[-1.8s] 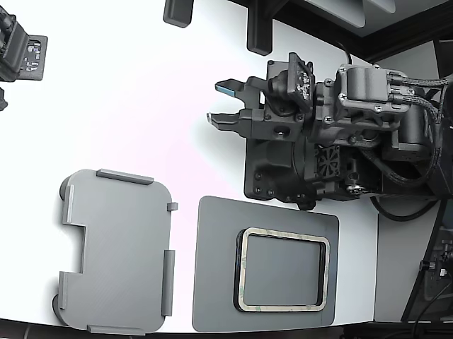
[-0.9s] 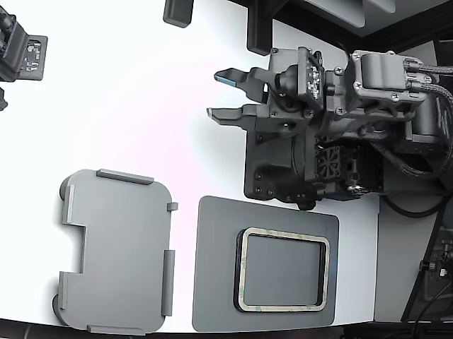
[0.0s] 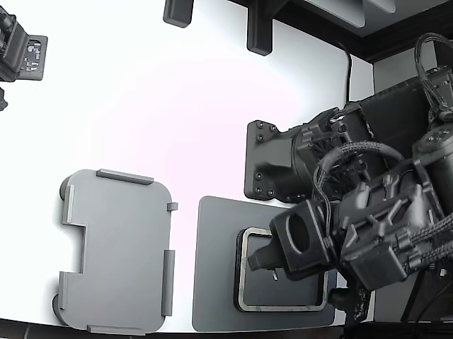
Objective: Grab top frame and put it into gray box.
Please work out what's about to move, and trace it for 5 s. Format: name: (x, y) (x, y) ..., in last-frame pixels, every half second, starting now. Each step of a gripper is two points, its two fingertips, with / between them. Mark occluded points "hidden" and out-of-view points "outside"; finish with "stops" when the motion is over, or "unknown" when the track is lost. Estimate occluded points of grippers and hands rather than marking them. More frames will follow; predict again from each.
black robot gripper: (270, 270)/(249, 263) (303, 291)/(293, 309) (299, 294)/(294, 317) (300, 298)/(297, 325) (303, 301)/(300, 326) (306, 301)/(302, 325) (305, 298)/(302, 321) (304, 298)/(302, 319) (302, 300)/(300, 319) stops

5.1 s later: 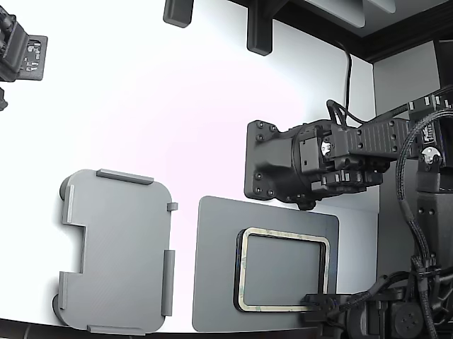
rectangular frame with beige adhesive backing: (285, 271) (285, 272) (286, 274) (296, 277) (294, 289) (270, 297) (228, 314) (185, 321) (145, 298) (121, 276) (118, 265)
black robot gripper: (301, 302)/(299, 316) (302, 305)/(300, 317) (303, 308)/(301, 318) (311, 315)/(308, 323) (298, 329)/(295, 336) (252, 318)/(249, 325) (205, 282)/(205, 292) (163, 250)/(164, 262) (147, 228)/(146, 238) (143, 217)/(141, 226) (152, 223)/(150, 232)

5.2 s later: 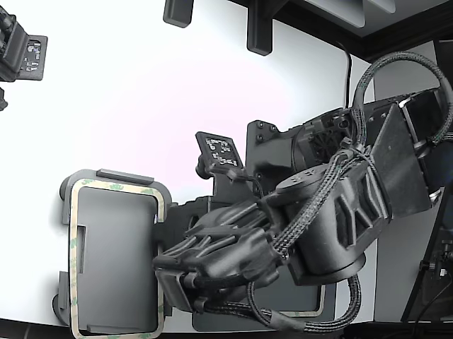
rectangular frame with beige adhesive backing: (117, 260) (120, 259) (122, 257) (122, 253) (122, 251) (120, 251) stops
black robot gripper: (156, 225)/(154, 234) (159, 224)/(157, 233) (161, 222)/(159, 232) (163, 220)/(160, 229) (163, 218)/(160, 228) (161, 218)/(158, 227) (159, 218)/(156, 227) (158, 218)/(156, 227) (158, 218)/(155, 227) (167, 164)/(158, 177) (179, 96)/(163, 115)

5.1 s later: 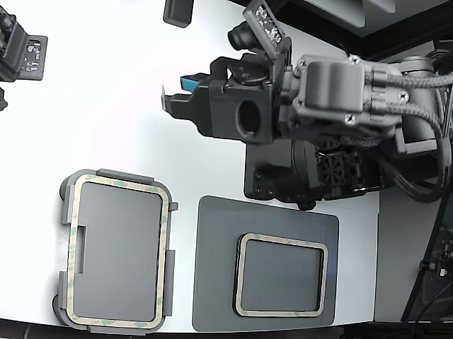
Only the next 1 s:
black robot gripper: (181, 83)/(163, 102) (206, 69)/(197, 99) (216, 79)/(208, 110)

